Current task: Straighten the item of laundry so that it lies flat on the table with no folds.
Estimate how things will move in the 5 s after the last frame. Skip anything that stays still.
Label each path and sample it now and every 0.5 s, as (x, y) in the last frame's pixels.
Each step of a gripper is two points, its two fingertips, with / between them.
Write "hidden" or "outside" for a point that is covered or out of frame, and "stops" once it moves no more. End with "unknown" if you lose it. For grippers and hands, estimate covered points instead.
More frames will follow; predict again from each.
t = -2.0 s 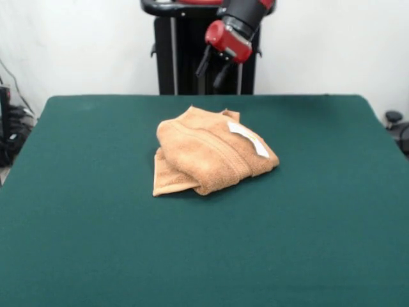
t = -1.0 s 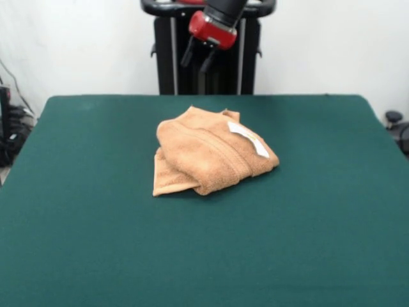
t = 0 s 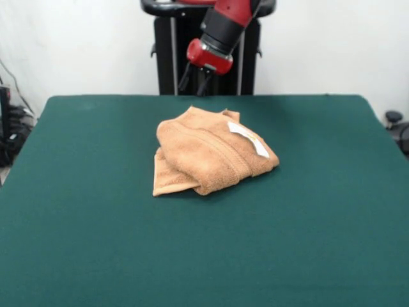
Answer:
gripper: (198, 96)/(185, 91) (198, 97)/(184, 92) (198, 96)/(184, 90) (199, 95)/(185, 88) (207, 97)/(193, 90) (221, 91)/(205, 83) (223, 90)/(207, 82) (221, 83)/(206, 74) (215, 79)/(200, 70) (207, 81)/(193, 70) (201, 84)/(188, 74)

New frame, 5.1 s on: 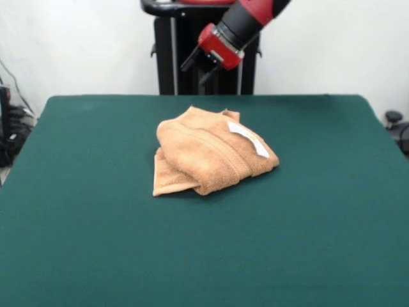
gripper: (200, 85)/(187, 74) (204, 91)/(192, 79) (207, 91)/(195, 80) (209, 95)/(197, 84) (214, 98)/(201, 86) (217, 100)/(204, 88) (214, 102)/(203, 89) (212, 103)/(200, 90) (212, 113)/(201, 101) (218, 121)/(206, 109) (219, 129)/(208, 116)

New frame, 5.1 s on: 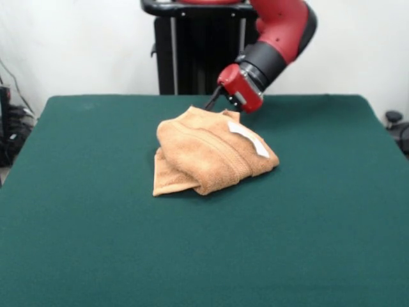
gripper: (217, 130)/(205, 118) (208, 133)/(197, 122) (211, 134)/(198, 124) (221, 135)/(208, 126) (211, 135)/(198, 127) (199, 138)/(185, 130) (200, 141)/(185, 133) (203, 148)/(186, 140) (202, 154)/(183, 146) (202, 156)/(183, 148) (204, 157)/(185, 150)

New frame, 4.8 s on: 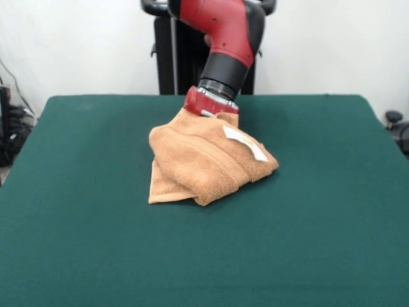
orange towel: (206, 157) (207, 158) (208, 159) (209, 158) (212, 159) (213, 159) (224, 179) (238, 206) (243, 216) stops
gripper: (202, 157)/(183, 149) (205, 157)/(186, 150) (221, 149)/(201, 144) (224, 148)/(203, 142) (234, 150)/(213, 143) (234, 151)/(212, 144) (205, 159)/(182, 151) (169, 166)/(146, 158) (181, 166)/(157, 158) (234, 155)/(212, 148) (252, 150)/(231, 142)

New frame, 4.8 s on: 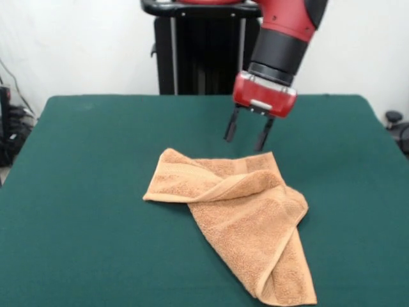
gripper: (254, 151)/(233, 143) (241, 145)/(220, 136) (227, 119)/(207, 106) (202, 112)/(186, 100) (233, 110)/(221, 98) (253, 111)/(245, 100) (263, 110)/(256, 100) (278, 112)/(268, 102) (280, 119)/(271, 109) (266, 120)/(259, 109) (272, 117)/(264, 107)

